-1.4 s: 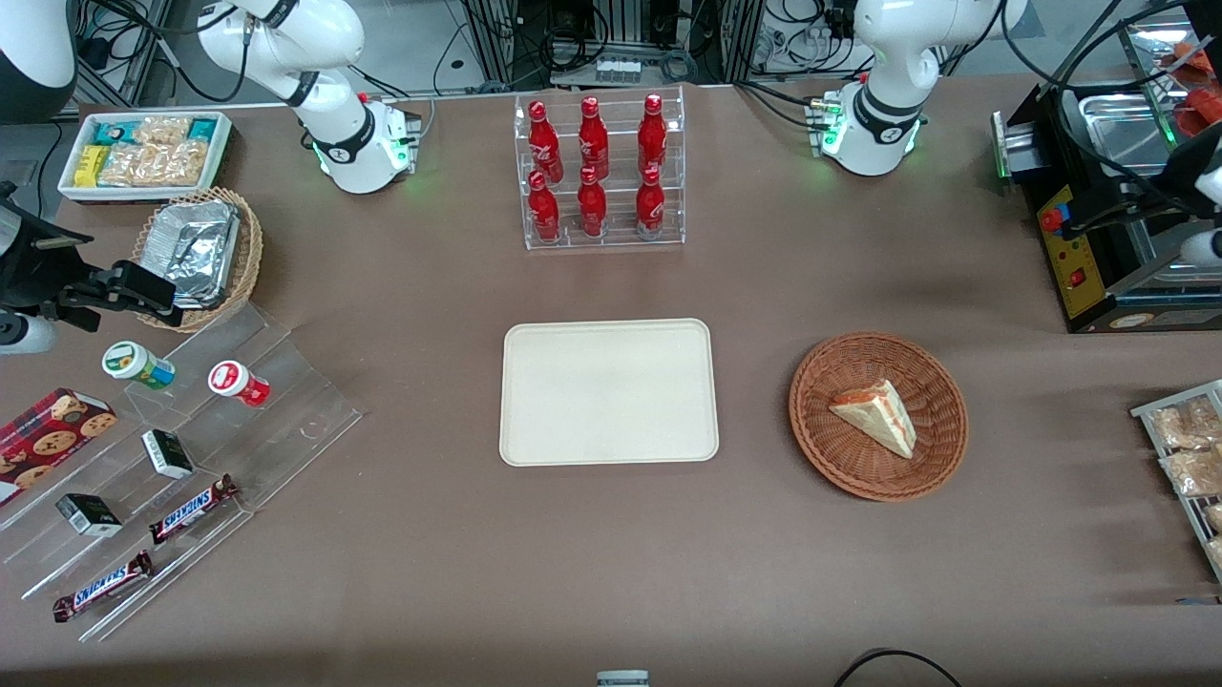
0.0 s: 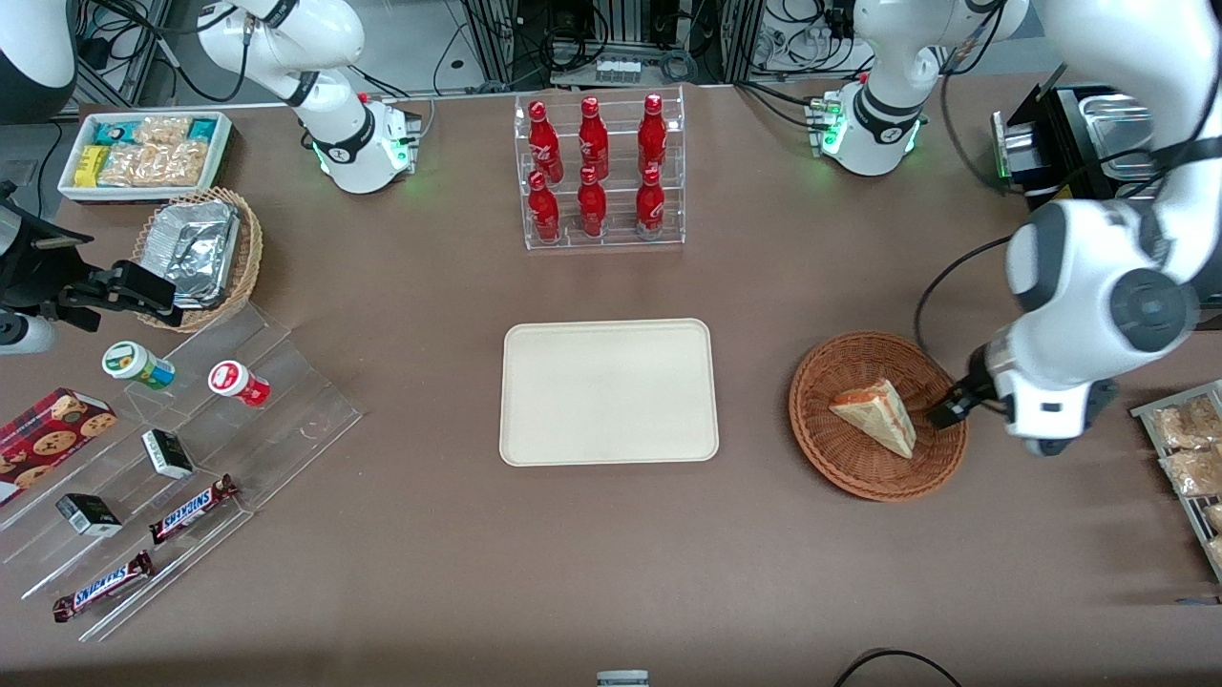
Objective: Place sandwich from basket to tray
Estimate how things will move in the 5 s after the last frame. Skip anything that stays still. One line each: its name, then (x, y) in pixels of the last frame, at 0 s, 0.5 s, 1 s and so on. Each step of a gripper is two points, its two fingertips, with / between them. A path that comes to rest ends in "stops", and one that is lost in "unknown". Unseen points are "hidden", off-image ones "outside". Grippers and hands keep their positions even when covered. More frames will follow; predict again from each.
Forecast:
triangular sandwich: (876, 414) (876, 414) (876, 414) (879, 414) (882, 414) (851, 406) (754, 383) (643, 382) (622, 380) stops
gripper: (933, 413)/(973, 372) (879, 424)/(909, 381) (876, 424)/(900, 381) (874, 422)/(895, 380) (881, 415)/(887, 401) (877, 394)/(882, 387) (745, 357)/(753, 352) (638, 358)/(645, 356) (622, 361)/(630, 360) (615, 366)/(635, 362) (643, 347)/(704, 329)

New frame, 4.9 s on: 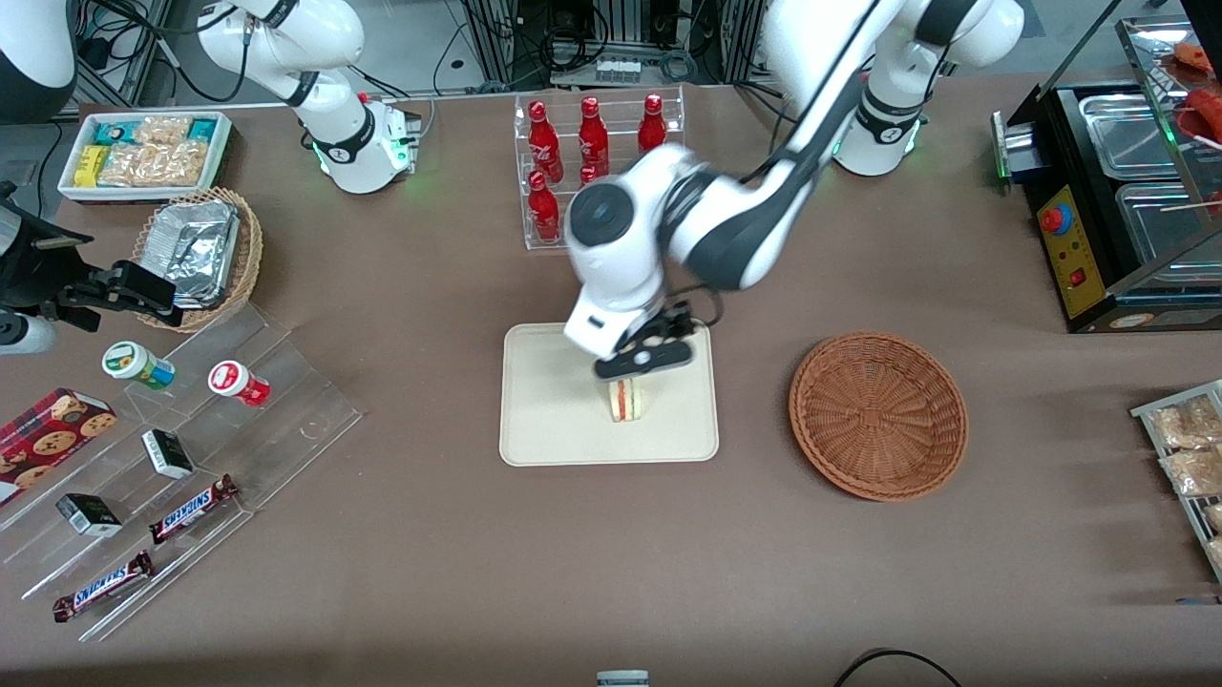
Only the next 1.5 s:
gripper: (622, 357)/(673, 345) (765, 304)/(834, 279) (938, 261)/(1017, 247) (1054, 223)/(1129, 216)

